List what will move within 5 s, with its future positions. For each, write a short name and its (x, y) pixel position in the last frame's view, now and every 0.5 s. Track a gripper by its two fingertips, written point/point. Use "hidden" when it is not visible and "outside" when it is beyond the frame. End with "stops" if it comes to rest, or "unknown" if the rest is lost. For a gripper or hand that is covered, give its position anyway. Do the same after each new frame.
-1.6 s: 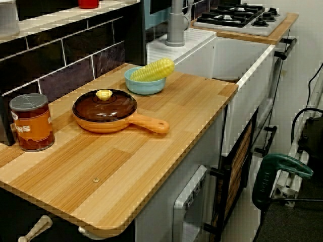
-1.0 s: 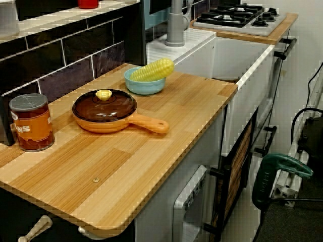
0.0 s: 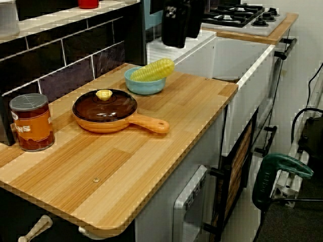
black robot gripper: (174, 46)/(190, 36) (132, 65)/(152, 53) (107, 76)/(128, 63) (107, 76)/(127, 64) (106, 78)/(124, 66) (102, 82)/(121, 70) (100, 87)/(119, 75) (100, 95)/(118, 83) (100, 103)/(118, 91) stops

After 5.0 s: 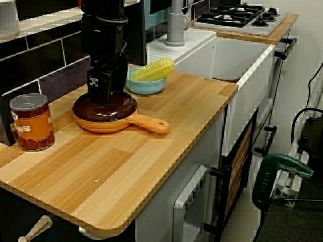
brown transparent lid with yellow knob: (104, 105) (104, 105) (104, 105) (106, 104) (108, 101) (110, 98) (107, 105) (96, 127) (84, 148) (79, 157) (78, 157)
orange frying pan: (113, 115) (113, 115) (113, 115) (114, 115) (117, 115) (119, 115) stops
black robot gripper: (99, 104)/(117, 91) (98, 102)/(113, 91) (96, 101)/(109, 92) (97, 99)/(109, 90) (98, 96)/(111, 86) (100, 93)/(113, 83) (96, 100)/(110, 89) (85, 122)/(99, 111) (74, 144)/(88, 133) (74, 143)/(88, 131) (81, 128)/(96, 114)

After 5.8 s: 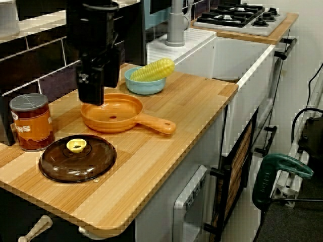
yellow corn cob: (153, 71) (153, 71) (153, 71) (153, 71) (153, 71) (153, 71) (152, 71) (151, 71) (150, 66) (149, 61) (144, 68)
black robot gripper: (92, 103)/(108, 87) (106, 86)/(124, 76) (121, 69)/(139, 65) (132, 66)/(150, 58) (141, 66)/(158, 56) (145, 70)/(160, 60) (148, 74)/(163, 64) (149, 79)/(162, 68) (150, 74)/(161, 63) (150, 68)/(161, 58) (146, 76)/(157, 65)

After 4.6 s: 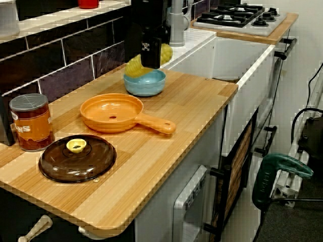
orange frying pan: (120, 114) (120, 114) (119, 115) (116, 115) (114, 116) stops
yellow corn cob: (148, 60) (142, 70) (133, 79) (120, 88) (106, 97) (108, 97) (110, 101) (111, 108) (110, 107) stops
black robot gripper: (150, 67)/(160, 57) (145, 78)/(156, 66) (137, 88)/(148, 76) (123, 97)/(134, 84) (110, 106)/(121, 93) (112, 106)/(123, 92) (114, 106)/(125, 92) (115, 105)/(125, 90) (116, 97)/(126, 81) (118, 88)/(128, 73) (128, 79)/(139, 67)

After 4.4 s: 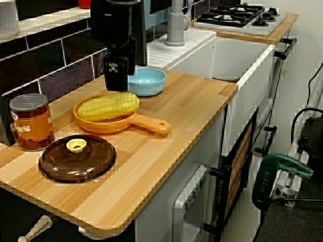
light blue bowl: (144, 82) (144, 82) (144, 82) (144, 82) (146, 82) (151, 81) (151, 83) (156, 85) (162, 87) (167, 89) (170, 91)
black robot gripper: (117, 90)/(126, 75) (126, 81)/(136, 68) (135, 72)/(147, 61) (141, 76)/(153, 66) (146, 87)/(156, 76) (150, 96)/(160, 82) (152, 97)/(160, 84) (157, 102)/(164, 86) (162, 106)/(169, 88) (167, 111)/(173, 91) (170, 112)/(176, 93)

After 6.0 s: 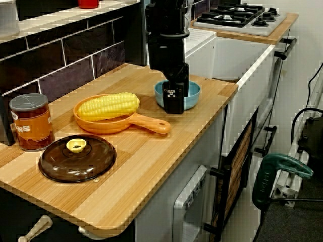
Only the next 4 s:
light blue bowl: (177, 94) (179, 91) (180, 87) (181, 83) (184, 81) (186, 79) (188, 77) stops
black robot gripper: (174, 112)/(180, 97) (176, 109)/(182, 93) (179, 105)/(184, 89) (181, 102)/(186, 85) (183, 97)/(188, 81) (186, 91)/(191, 77) (189, 86)/(193, 74) (181, 66)/(187, 53) (177, 54)/(183, 41)

